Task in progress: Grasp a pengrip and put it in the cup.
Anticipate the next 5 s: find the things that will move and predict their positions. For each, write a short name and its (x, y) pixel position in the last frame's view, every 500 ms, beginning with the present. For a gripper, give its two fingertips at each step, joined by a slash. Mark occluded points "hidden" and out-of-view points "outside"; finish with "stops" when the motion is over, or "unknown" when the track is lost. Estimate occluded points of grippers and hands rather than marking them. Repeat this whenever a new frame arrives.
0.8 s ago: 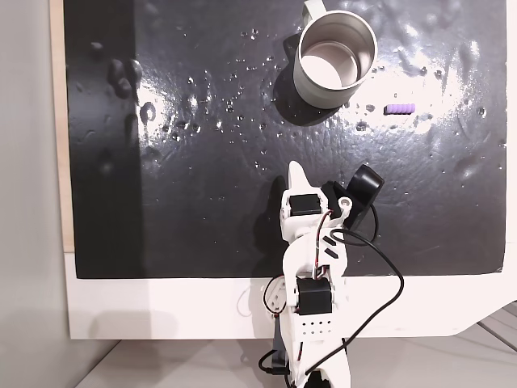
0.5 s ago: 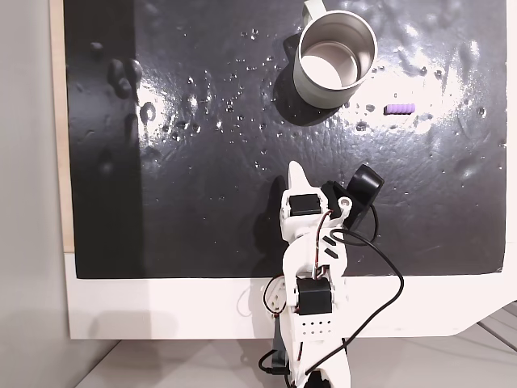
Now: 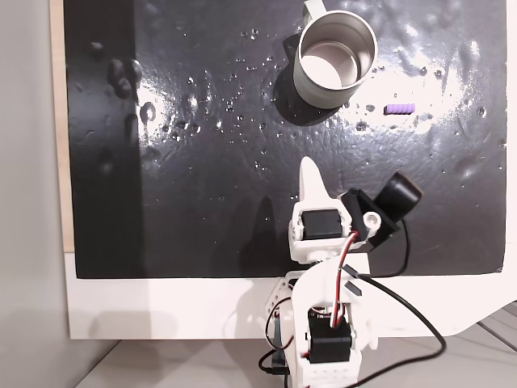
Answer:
purple pen grip: (400, 108) (400, 108) (400, 108) (400, 108) (400, 108) (400, 108) (412, 112) (419, 111) (388, 91) (358, 70) hidden
gripper: (312, 157)/(312, 157) (358, 139)/(366, 114) (401, 131)/(411, 95) (419, 122)/(425, 88) (399, 137)/(399, 109) (402, 135)/(401, 108) (408, 129)/(408, 127) (442, 104)/(442, 102) (435, 87)/(435, 85) (363, 69)/(363, 67) (341, 56)/(341, 55)

